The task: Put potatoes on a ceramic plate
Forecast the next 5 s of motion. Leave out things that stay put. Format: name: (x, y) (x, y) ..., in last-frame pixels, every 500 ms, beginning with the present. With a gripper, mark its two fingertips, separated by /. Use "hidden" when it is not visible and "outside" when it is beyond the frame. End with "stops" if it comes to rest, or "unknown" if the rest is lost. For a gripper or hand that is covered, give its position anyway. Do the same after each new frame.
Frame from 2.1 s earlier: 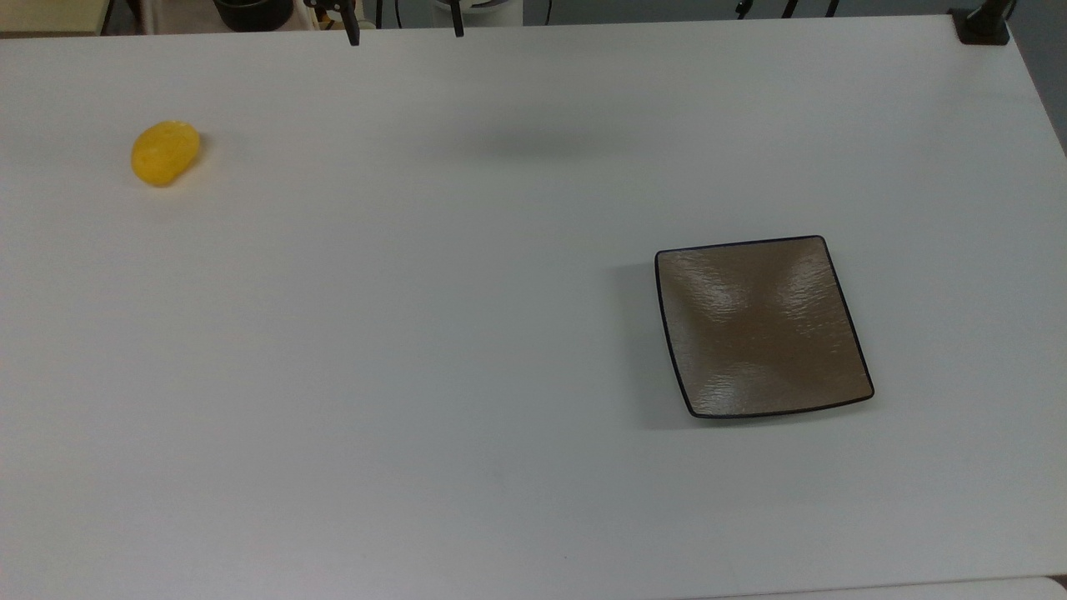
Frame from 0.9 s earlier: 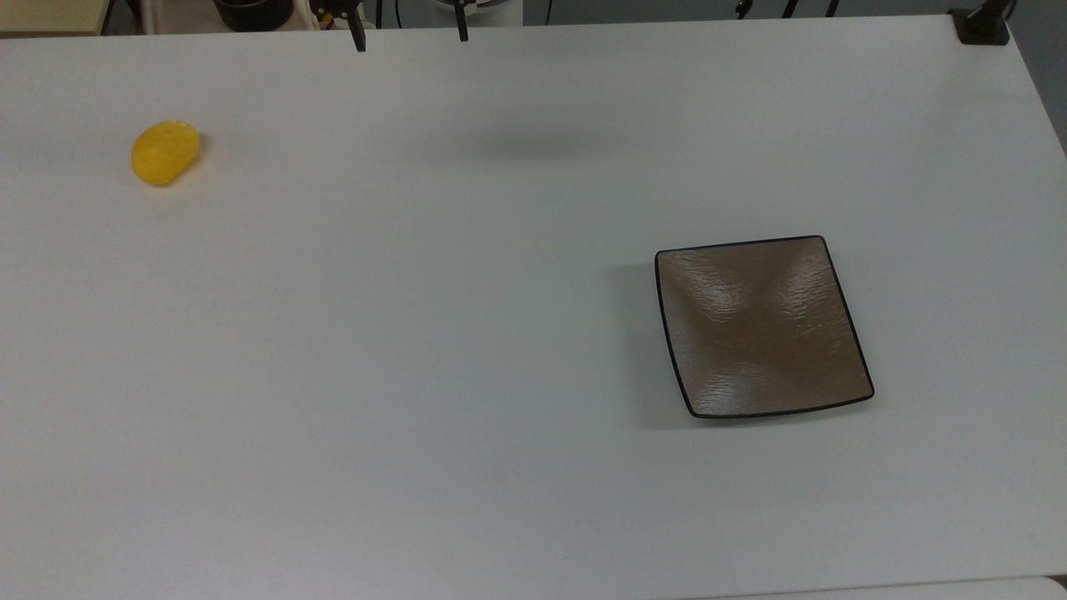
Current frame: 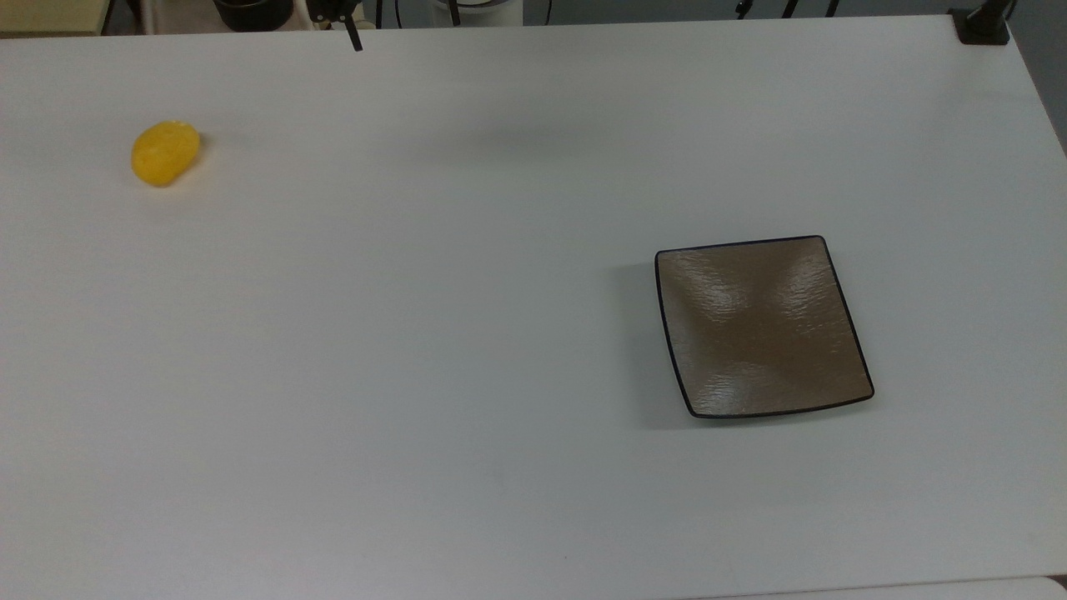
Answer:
yellow potato: (165, 153) (165, 153) (165, 153) (165, 153) (165, 153) (165, 153) (165, 153) (165, 153) (167, 153) (171, 142) (197, 99)
gripper: (363, 45)/(451, 23) (300, 40)/(388, 26) (191, 46)/(278, 46) (104, 64)/(185, 76) (106, 85)/(177, 102) (112, 113)/(177, 132) (125, 139)/(188, 158) (134, 146)/(193, 163) (148, 154)/(189, 166) (153, 150)/(196, 160) (174, 107)/(226, 112)

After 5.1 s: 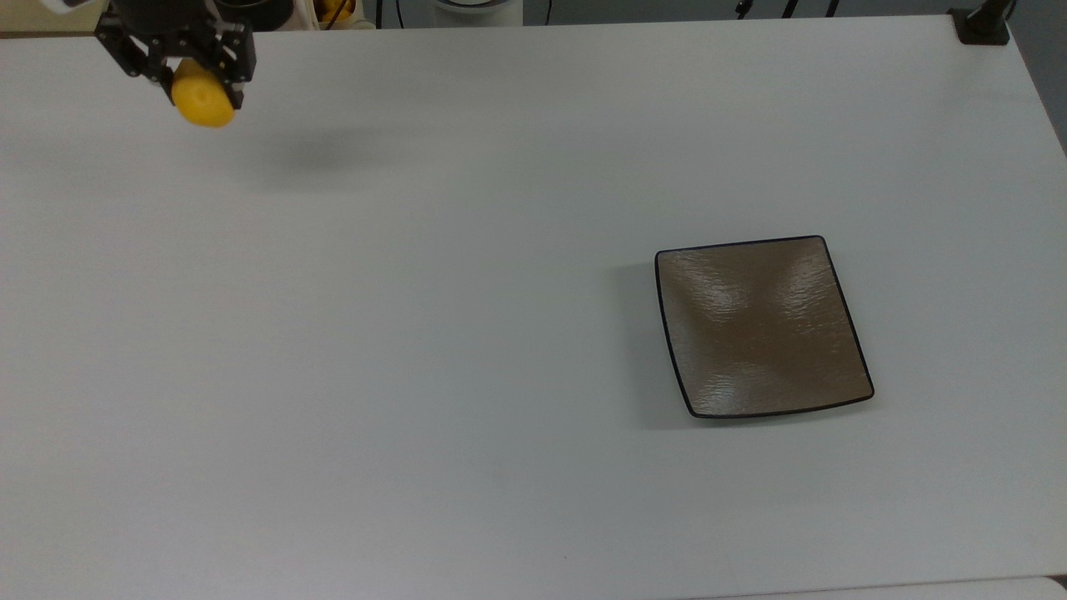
yellow potato: (202, 92) (295, 82) (476, 122) (638, 190) (731, 256) (759, 298) (759, 318) stops
gripper: (183, 100)/(237, 104) (269, 97)/(328, 92) (435, 123)/(496, 116) (607, 216)/(667, 206) (709, 282)/(763, 269) (735, 323)/(784, 309) (730, 331)/(783, 314) (722, 330)/(795, 308) (642, 233)/(729, 222) (512, 64)/(605, 71) outside/(532, 6)

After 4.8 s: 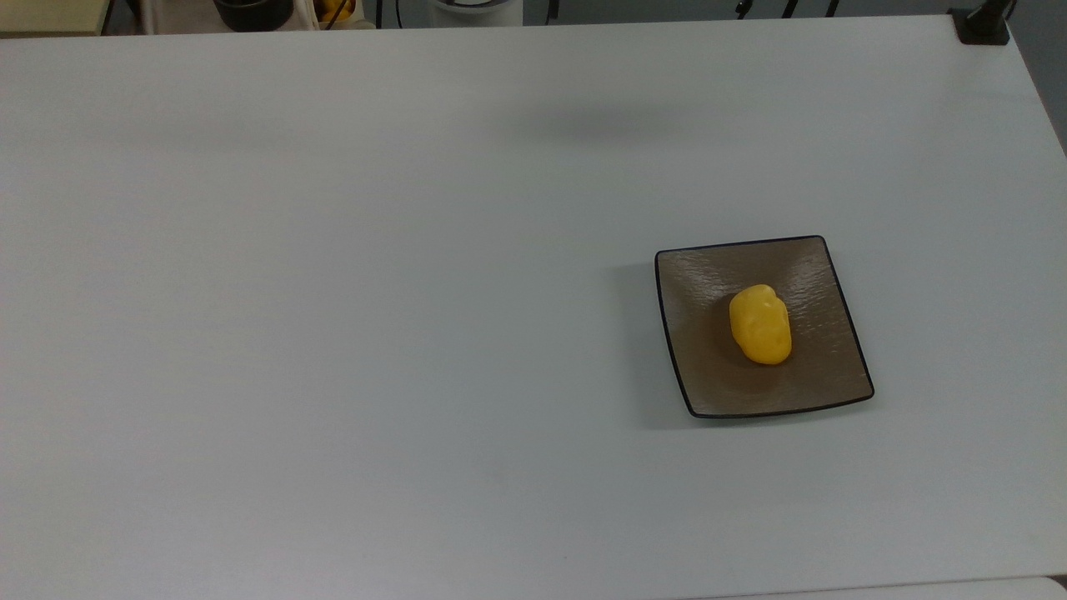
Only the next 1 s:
gripper: (457, 2)/(549, 15) (436, 13)/(528, 15) (442, 45)/(533, 37)

